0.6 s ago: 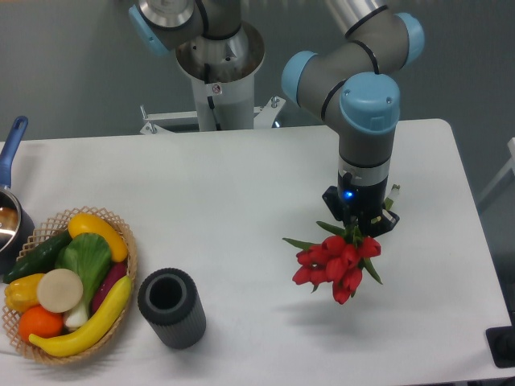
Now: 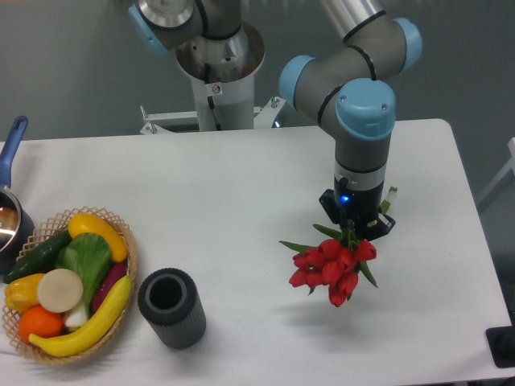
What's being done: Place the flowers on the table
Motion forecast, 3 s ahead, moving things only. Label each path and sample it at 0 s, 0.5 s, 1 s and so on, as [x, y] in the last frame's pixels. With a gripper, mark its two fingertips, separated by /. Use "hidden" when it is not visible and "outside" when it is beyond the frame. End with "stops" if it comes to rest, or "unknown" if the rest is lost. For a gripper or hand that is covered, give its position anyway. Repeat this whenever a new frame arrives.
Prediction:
bouquet of red tulips: [336, 258] [330, 264] [324, 269] [319, 276] [322, 291] stops
gripper: [360, 242]/[351, 238] [356, 245]/[346, 240] [346, 255]/[335, 249] [341, 258]/[327, 250] [344, 260]/[323, 248] [356, 263]/[317, 241] [366, 255]/[327, 234]

